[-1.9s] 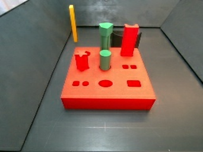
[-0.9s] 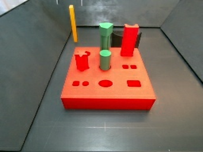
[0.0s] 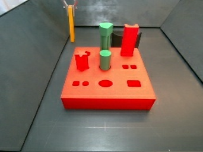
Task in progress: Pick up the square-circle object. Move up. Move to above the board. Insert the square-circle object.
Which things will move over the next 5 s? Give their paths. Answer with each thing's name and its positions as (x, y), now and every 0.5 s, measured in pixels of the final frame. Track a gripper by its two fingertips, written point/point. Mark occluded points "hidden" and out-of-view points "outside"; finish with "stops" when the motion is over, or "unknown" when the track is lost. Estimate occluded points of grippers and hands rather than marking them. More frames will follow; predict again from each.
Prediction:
yellow square-circle peg: (71, 23) (72, 23) (71, 23) (70, 15) (67, 6) (64, 0) hidden hidden hidden (85, 0) (91, 0)
gripper: (77, 16)/(66, 16) (76, 16)/(68, 15) (76, 15)/(67, 15) (74, 6)/(65, 6) outside outside outside outside outside outside outside

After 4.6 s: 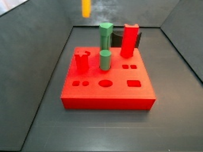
yellow square-circle peg: (85, 0) (92, 0) (95, 0) (95, 4) (95, 21) (88, 34) (76, 47) (78, 51) (78, 55) (77, 57) (78, 55)
gripper: outside outside outside outside (103, 4)/outside (94, 26)/(92, 19) (77, 41)/(79, 33) (80, 45)/(83, 36) (79, 49)/(82, 41) (76, 52)/(79, 43) (80, 48)/(83, 40)

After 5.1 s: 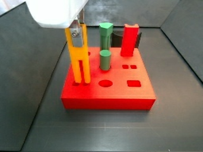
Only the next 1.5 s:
yellow square-circle peg: (79, 54) (77, 57) (73, 62) (77, 69)
gripper: (79, 48)/(82, 40) (77, 51)/(81, 42) (71, 56)/(76, 47) (77, 65)/(81, 56)

